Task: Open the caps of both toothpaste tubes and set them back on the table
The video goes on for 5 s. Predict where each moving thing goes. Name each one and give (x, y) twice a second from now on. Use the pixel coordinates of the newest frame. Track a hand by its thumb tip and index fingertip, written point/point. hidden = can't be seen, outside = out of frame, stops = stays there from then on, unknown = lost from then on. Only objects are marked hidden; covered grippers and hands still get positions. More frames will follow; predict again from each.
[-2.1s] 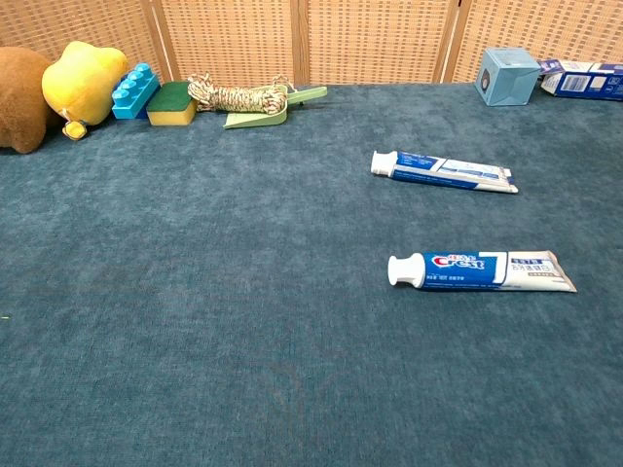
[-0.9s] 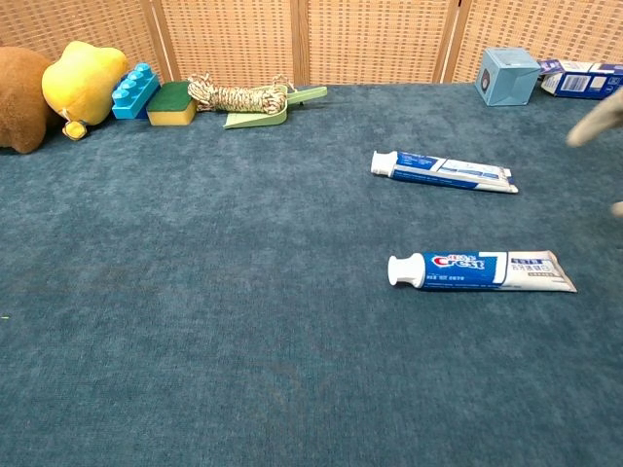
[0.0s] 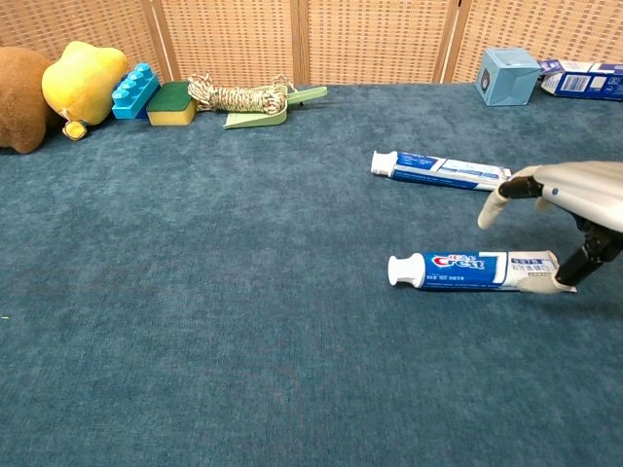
blue and white Crest toothpaste tube: (482, 271) (482, 271) (482, 271) (469, 269) (458, 265) (452, 258) (462, 237) (474, 210) (461, 179) (423, 174) (387, 182)
left robot hand: outside outside outside outside outside outside outside outside (60, 159)/(109, 93) (183, 169)/(228, 109) (242, 169)/(287, 113)
right robot hand: (521, 284)/(483, 224) (525, 293)/(494, 239) (522, 296)/(495, 248) (503, 290)/(484, 249) (489, 281)/(476, 245) (479, 270)/(470, 237) (488, 245)/(480, 214) (505, 217)/(497, 189) (501, 188)/(489, 163) (468, 185)/(455, 158) (432, 192)/(421, 166)

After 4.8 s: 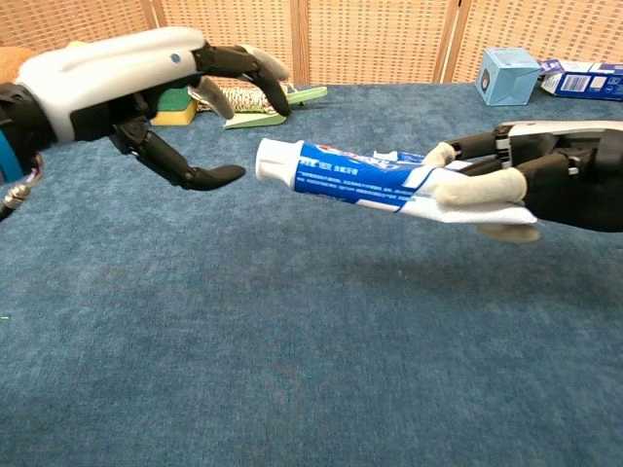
blue and white Crest toothpaste tube: (392, 183) (376, 181) (370, 169) (369, 158) (371, 157) (376, 156) (382, 156) (395, 172) (399, 178) (413, 214) (410, 240)
left robot hand: (242, 171)/(286, 113) (240, 164)/(287, 114) (231, 171)/(278, 110) (245, 170)/(288, 107) (260, 160)/(294, 111) (262, 153)/(278, 109) (261, 149)/(267, 110) (254, 149)/(252, 132) (236, 135)/(252, 103) (97, 105)/(129, 57) outside
right robot hand: (438, 194)/(426, 166) (419, 189)/(411, 165) (410, 173)/(408, 156) (409, 160)/(410, 147) (413, 160)/(412, 145) (422, 159)/(421, 144) (431, 160)/(428, 144) (432, 169)/(429, 151) (432, 174)/(429, 155) (446, 213)/(441, 189) (450, 225)/(432, 211)

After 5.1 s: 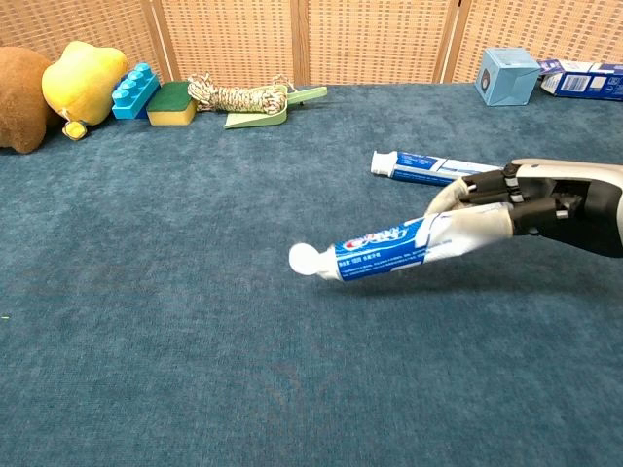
blue and white Crest toothpaste tube: (408, 244) (420, 292) stops
blue and white Crest toothpaste tube: (443, 172) (443, 172) (443, 172) (443, 172) (443, 172) (443, 172) (444, 169) (446, 165) (436, 166) (434, 163) (440, 160)
right robot hand: (450, 226)/(428, 214) (476, 167)/(445, 154) (492, 159)/(464, 124) (463, 152)/(443, 116) (452, 166)/(435, 130) (451, 177)/(436, 141) (457, 177)/(445, 145) (461, 176)/(446, 149) (447, 175)/(436, 151) (438, 168)/(434, 145) (441, 163)/(442, 140)

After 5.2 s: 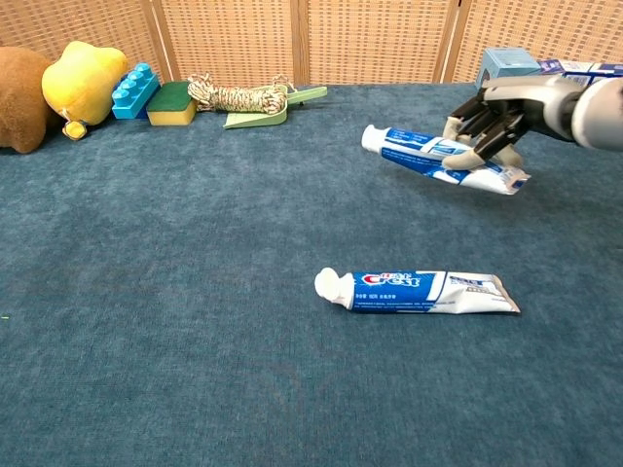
blue and white Crest toothpaste tube: (444, 160) (446, 167) (435, 185) (389, 194) (363, 202) (358, 206) (360, 205) (361, 201) (365, 186) (371, 173) (380, 169)
left robot hand: outside (60, 124)/(99, 77) (157, 140)/(193, 93) (208, 163)/(246, 115) (232, 174)/(272, 122) (246, 179)/(277, 139) (251, 179)/(273, 147) (251, 176)/(269, 145) (242, 176)/(257, 147) (233, 173)/(245, 147) (187, 144)/(220, 99)
right robot hand: (445, 162)/(448, 139) (451, 171)/(454, 142) (440, 188)/(442, 156) (396, 198)/(398, 162) (370, 207)/(372, 170) (364, 212)/(366, 175) (366, 209)/(369, 174) (369, 204)/(373, 171) (378, 188)/(382, 160) (385, 173)/(390, 147) (394, 170)/(399, 144)

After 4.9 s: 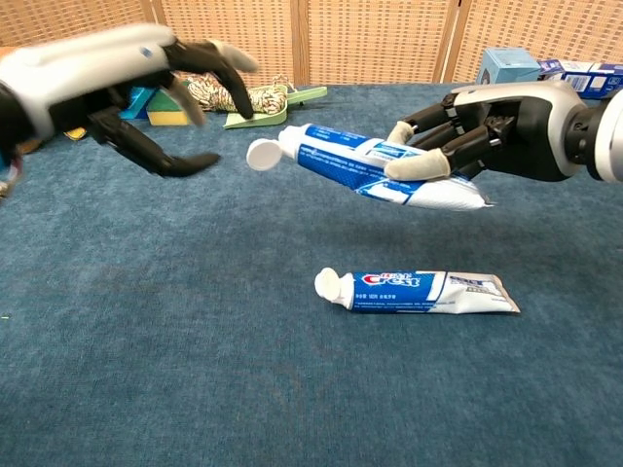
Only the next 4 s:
blue and white Crest toothpaste tube: (373, 169) (406, 175) (422, 195) (414, 202) (401, 178) stops
left robot hand: (217, 158)/(248, 116) (127, 117)/(164, 66) outside outside outside outside outside outside outside
right robot hand: (387, 170)/(393, 144) (418, 176)/(421, 148) (438, 184)/(432, 161) (463, 165)/(448, 143) (516, 119)/(502, 79) (613, 81)/(621, 44) outside outside outside

